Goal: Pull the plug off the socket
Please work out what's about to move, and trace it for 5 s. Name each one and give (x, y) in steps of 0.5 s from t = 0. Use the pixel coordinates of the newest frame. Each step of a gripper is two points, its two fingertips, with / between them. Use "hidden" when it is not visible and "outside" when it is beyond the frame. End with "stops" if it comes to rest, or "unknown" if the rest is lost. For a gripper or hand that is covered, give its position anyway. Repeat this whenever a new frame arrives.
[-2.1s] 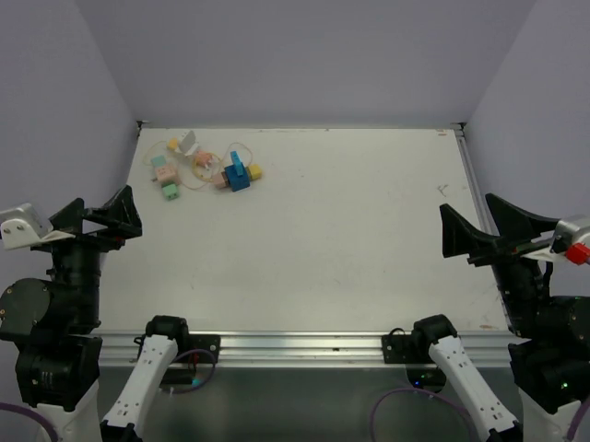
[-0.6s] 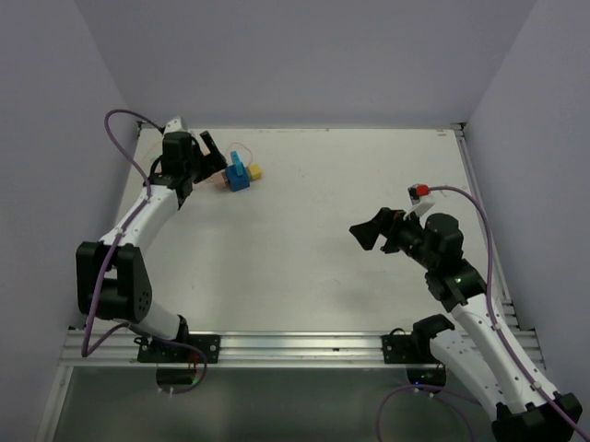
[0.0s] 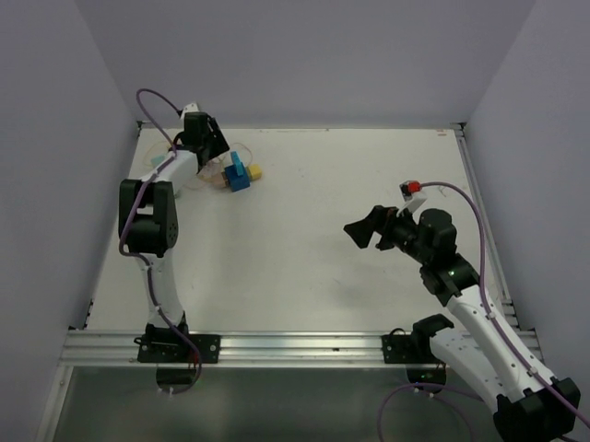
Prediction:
dark blue cube socket: (237, 178) (240, 180) (258, 195) (271, 204) (272, 205) (274, 206) (279, 208) (285, 212) (292, 215) (296, 217) (296, 217)
bright blue flat plug: (237, 163) (240, 166) (257, 181) (268, 191) (270, 191) (273, 191) (277, 193) (283, 197) (288, 202) (292, 205) (292, 205)
yellow plug: (254, 171) (257, 173) (263, 179) hidden hidden hidden (284, 195) (282, 201) (279, 208) stops
dusty pink plug: (219, 180) (222, 183) (247, 206) (267, 220) (268, 220) (269, 220) (273, 220) (288, 222) (303, 223) (313, 224) (313, 224)
robot's left gripper: (207, 154)/(224, 146) (216, 171)/(231, 165) (228, 190)/(246, 185) (225, 213)/(252, 206) (204, 186)/(232, 175) (228, 189)/(250, 182) (248, 195)/(267, 191) (267, 227)/(285, 221) (272, 237)/(294, 231) (257, 228)/(281, 222) (269, 186)/(295, 191)
robot's right gripper: (345, 226)/(369, 223) (341, 228)/(365, 224) (343, 228)/(365, 224) (341, 239)/(361, 233) (342, 242)/(362, 234) (342, 242)/(362, 235) (342, 246)/(361, 238) (342, 246)/(361, 239) (339, 243)/(361, 239) (335, 231)/(359, 233) (314, 204)/(337, 210)

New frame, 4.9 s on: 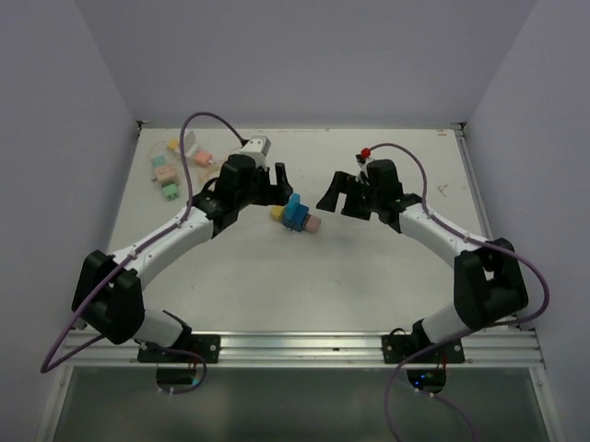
dark blue cube socket: (296, 217) (296, 217) (296, 217) (294, 218) (292, 218) (291, 219) (290, 220) (287, 222) (283, 222) (288, 219) (290, 220)
bright blue flat plug: (292, 205) (292, 205) (292, 205) (290, 207) (289, 207) (289, 207) (287, 208) (284, 209) (280, 209) (284, 206) (285, 206)
yellow plug: (277, 212) (277, 212) (277, 213) (276, 214) (275, 215) (274, 216) (272, 218) (269, 219) (265, 221) (271, 218) (273, 219)
robot's left gripper: (265, 188)/(292, 191) (279, 194)/(302, 202) (283, 198)/(301, 206) (284, 203)/(299, 209) (290, 207)/(294, 208) (289, 208)/(293, 209) (285, 209)/(290, 210) (283, 211)/(287, 212) (278, 212)/(282, 212) (283, 209)/(287, 209) (283, 210)/(287, 210)
robot's right gripper: (318, 206)/(341, 211) (303, 206)/(324, 214) (303, 207)/(322, 213) (304, 211)/(324, 213) (301, 208)/(319, 214) (294, 212)/(310, 222) (292, 211)/(307, 221) (290, 213)/(303, 222) (290, 214)/(302, 223) stops

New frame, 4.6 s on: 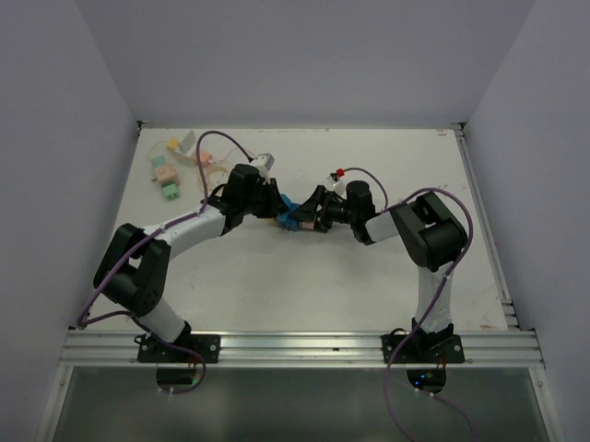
dark blue cube socket: (289, 218) (291, 220) (293, 222) (293, 221) (295, 217) (306, 218) (307, 224) (306, 229) stops
bright blue flat plug: (283, 204) (285, 207) (287, 209) (285, 195) (276, 178) (256, 215) (256, 243) (257, 249) stops
yellow plug: (271, 216) (274, 219) (276, 222) (276, 220) (279, 215) (292, 210) (295, 213) (296, 216) (300, 215) (304, 215) (305, 215)
dusty pink plug: (307, 223) (309, 224) (310, 226) (310, 226) (312, 224) (320, 230) (322, 239) hidden hidden (325, 263) (326, 264)
robot's left gripper: (284, 209)/(288, 209) (282, 213)/(286, 213) (284, 215)/(289, 215) (282, 214)/(286, 214) (282, 176)/(286, 176) (258, 224)/(262, 223) (251, 243)/(261, 240) (239, 245)/(263, 236) (239, 237)/(263, 226) (243, 239)/(266, 227) (251, 236)/(275, 225)
robot's right gripper: (289, 216)/(298, 223) (290, 220)/(298, 227) (293, 222)/(304, 227) (292, 221)/(303, 227) (295, 219)/(307, 225) (306, 222)/(318, 228) (308, 229)/(320, 233) (308, 247)/(312, 246) (307, 252)/(315, 248) (300, 252)/(322, 243) (309, 241)/(333, 234)

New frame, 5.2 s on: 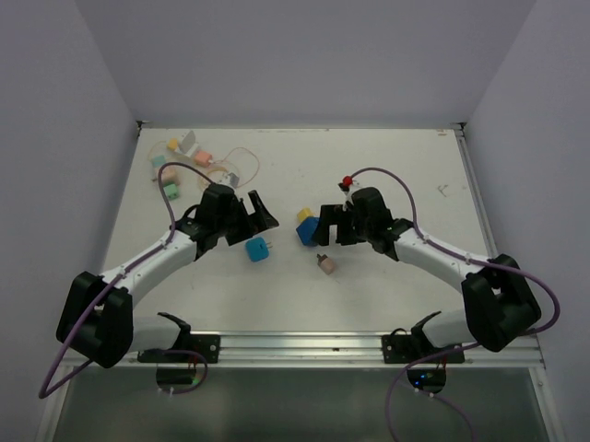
dark blue cube socket: (310, 231) (312, 231) (309, 232) (303, 242) (300, 249) (300, 247) (304, 247) (308, 238) (314, 252) (320, 236) (357, 224)
yellow plug: (305, 215) (305, 215) (303, 216) (295, 225) (290, 234) (292, 232) (296, 232) (299, 223) (257, 183) (267, 189) (285, 236)
robot's left gripper: (253, 234)/(277, 223) (254, 234)/(278, 224) (254, 235)/(278, 225) (260, 232)/(283, 221) (276, 237)/(297, 224) (287, 235)/(301, 225) (292, 232)/(299, 226) (292, 222)/(299, 215) (255, 185)/(261, 177) (258, 188)/(267, 182) (284, 248)/(296, 249)
robot's right gripper: (312, 238)/(337, 235) (304, 232)/(329, 233) (303, 234)/(317, 234) (299, 250)/(313, 244) (297, 256)/(310, 246) (297, 254)/(310, 243) (301, 255)/(314, 245) (303, 247)/(317, 236) (310, 258)/(323, 247) (314, 245)/(330, 234) (351, 224)/(372, 223)

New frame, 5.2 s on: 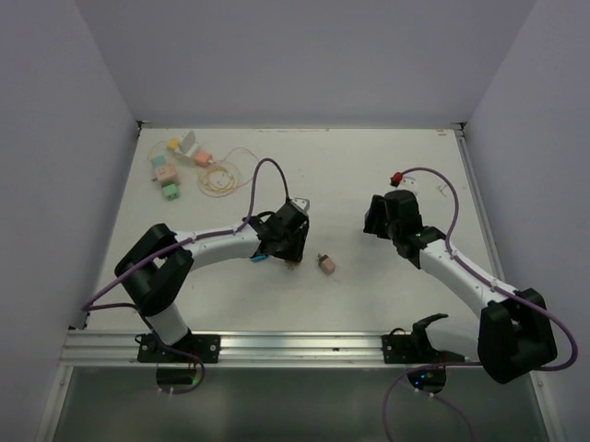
dark blue cube socket: (376, 219) (395, 203) (407, 181) (412, 179) (422, 185) stops
robot's left gripper: (287, 253)/(301, 256) (276, 232)/(307, 240) (206, 219)/(238, 217) (199, 217)/(231, 216) (196, 216)/(229, 214) (196, 215)/(228, 213) (193, 220)/(224, 213) (159, 190)/(185, 175) (148, 172)/(174, 162) (154, 180)/(180, 172) (159, 180)/(177, 174)
robot's right gripper: (368, 221)/(388, 224) (391, 200)/(408, 209) (404, 174)/(417, 186) (404, 174)/(415, 190) (410, 179)/(423, 200) (417, 183)/(437, 204) (327, 201)/(355, 203) (313, 236)/(338, 228) (314, 241)/(337, 231) stops

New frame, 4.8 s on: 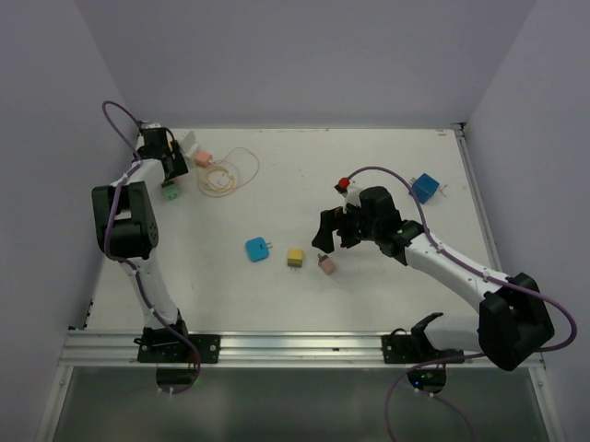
pale pink cube socket: (166, 174) (168, 181) (177, 208) (209, 219) (255, 231) (281, 237) (286, 235) (287, 237) (282, 261) (280, 259) (285, 246)
light teal plug: hidden hidden hidden hidden (280, 217) (290, 220) (291, 217) (291, 218) (319, 175) (331, 182) (318, 232)
green plug: (171, 192) (170, 198) (177, 226) (206, 238) (242, 250) (263, 253) hidden hidden (264, 288) (264, 276) (270, 264)
robot's left gripper: (155, 179)/(179, 172) (159, 184)/(176, 178) (160, 223)/(178, 214) (199, 226)/(217, 223) (252, 227)/(268, 234) (271, 233)/(286, 243) (274, 230)/(289, 240) (275, 234)/(291, 243) (277, 252)/(293, 261) (268, 255)/(285, 264) (274, 243)/(291, 252)
robot's right gripper: (313, 242)/(336, 232) (313, 242)/(336, 232) (313, 241)/(336, 231) (308, 242)/(330, 233) (294, 217)/(314, 219) (284, 211)/(300, 218) (286, 211)/(291, 215) (289, 212)/(293, 215) (306, 185)/(312, 189) (330, 166)/(336, 170) (311, 234)/(318, 236)

